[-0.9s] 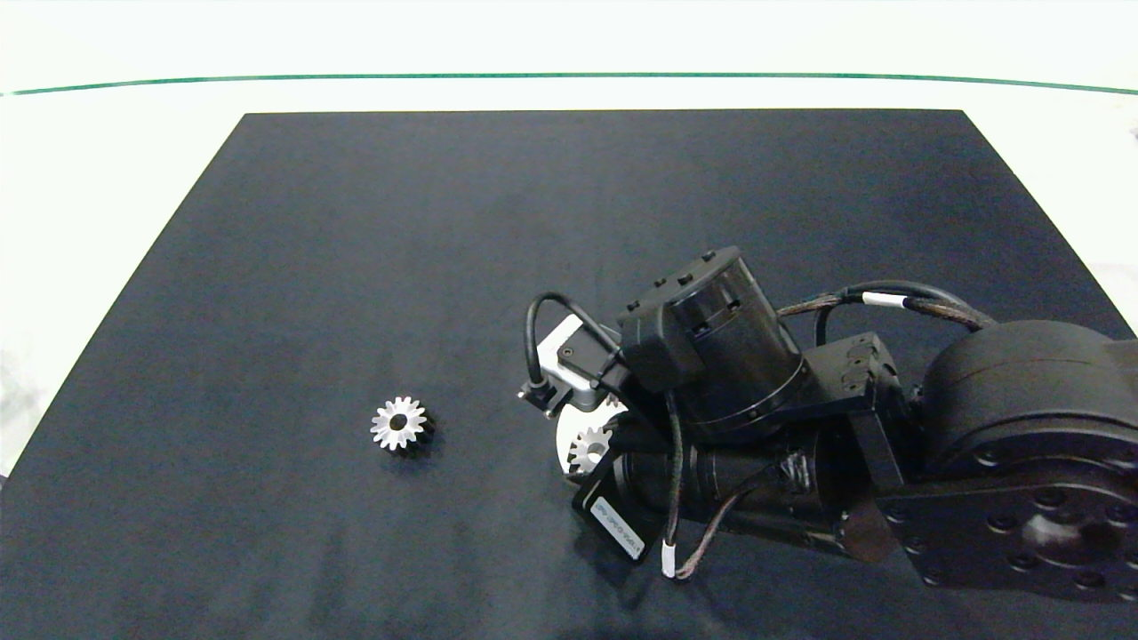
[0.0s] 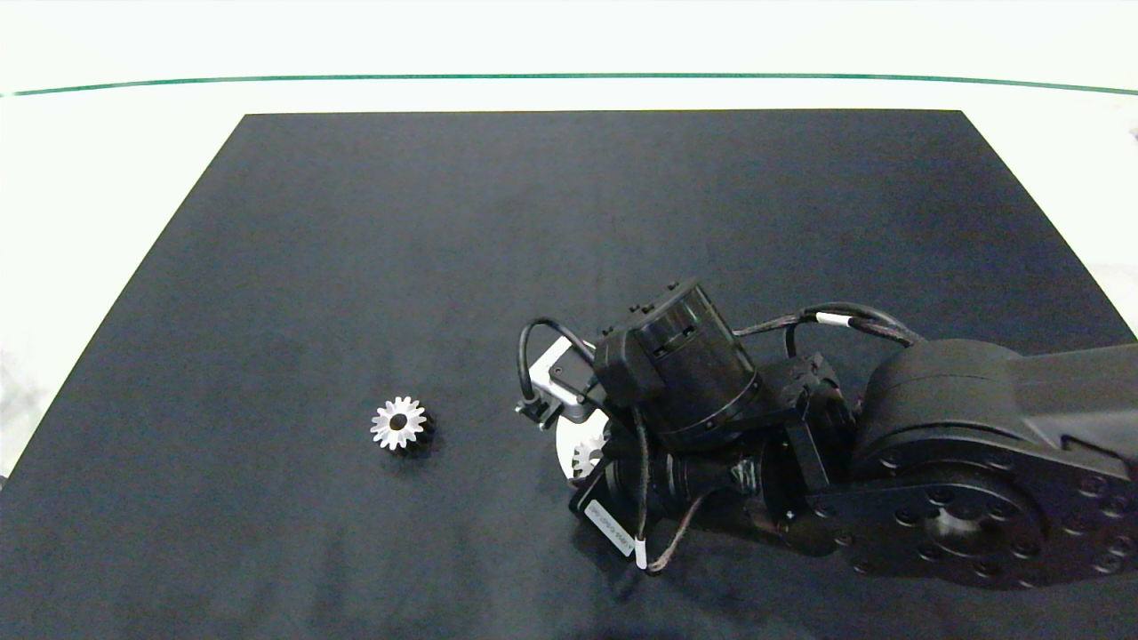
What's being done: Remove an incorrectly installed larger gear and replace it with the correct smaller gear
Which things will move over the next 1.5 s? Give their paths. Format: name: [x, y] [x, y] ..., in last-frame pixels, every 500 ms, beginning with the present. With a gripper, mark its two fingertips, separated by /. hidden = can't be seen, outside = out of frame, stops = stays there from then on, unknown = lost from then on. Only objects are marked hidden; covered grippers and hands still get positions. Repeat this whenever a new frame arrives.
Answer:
robot's right gripper: [585, 466]/[598, 448] [579, 476]/[592, 459] [581, 477]/[592, 462] [551, 520]/[618, 429]

